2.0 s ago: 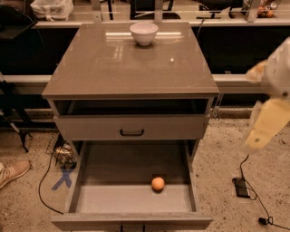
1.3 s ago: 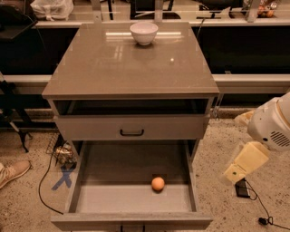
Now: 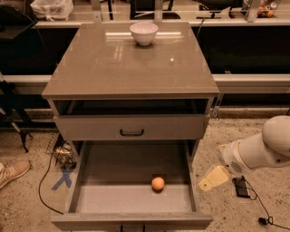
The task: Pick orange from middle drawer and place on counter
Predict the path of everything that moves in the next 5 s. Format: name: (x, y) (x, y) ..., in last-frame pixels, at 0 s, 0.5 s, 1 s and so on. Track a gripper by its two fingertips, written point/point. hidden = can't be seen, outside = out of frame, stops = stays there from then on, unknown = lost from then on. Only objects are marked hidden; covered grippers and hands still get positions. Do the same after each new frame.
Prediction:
robot gripper: (198, 188)/(219, 147) (193, 193)/(212, 153) (187, 198)/(205, 159) (180, 201)/(195, 162) (170, 202)/(181, 160) (164, 200)/(174, 159) (160, 199)/(169, 159) (156, 200)/(166, 161) (154, 197)/(162, 165) (152, 194)/(157, 171) (151, 190)/(153, 176)

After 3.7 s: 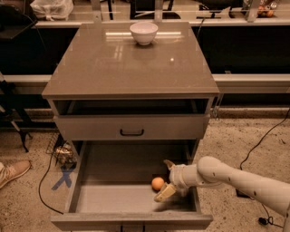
orange: (158, 184) (157, 184) (157, 185) (157, 185) (161, 184) (179, 184) (185, 184) (195, 169) (206, 149) (206, 144) (207, 129)
robot gripper: (155, 200)/(164, 161) (153, 196)/(160, 167) (152, 193)/(156, 173) (151, 191)/(153, 176) (156, 190)/(157, 175) (174, 191)/(175, 174) (179, 192)/(180, 174) (189, 178)/(190, 158) (199, 159)/(202, 137) (200, 153)/(202, 131) (199, 138)/(203, 116)

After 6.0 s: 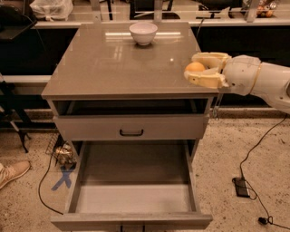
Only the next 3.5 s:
orange: (195, 72) (190, 67) (175, 55) (164, 57) (157, 60) (154, 63) (154, 62) (155, 61)
robot gripper: (185, 76)/(192, 58) (180, 71)/(187, 54) (165, 58)/(173, 43) (155, 59)/(162, 46) (148, 62)/(156, 50) (144, 63)/(152, 53) (144, 63)/(156, 50) (144, 62)/(160, 47)

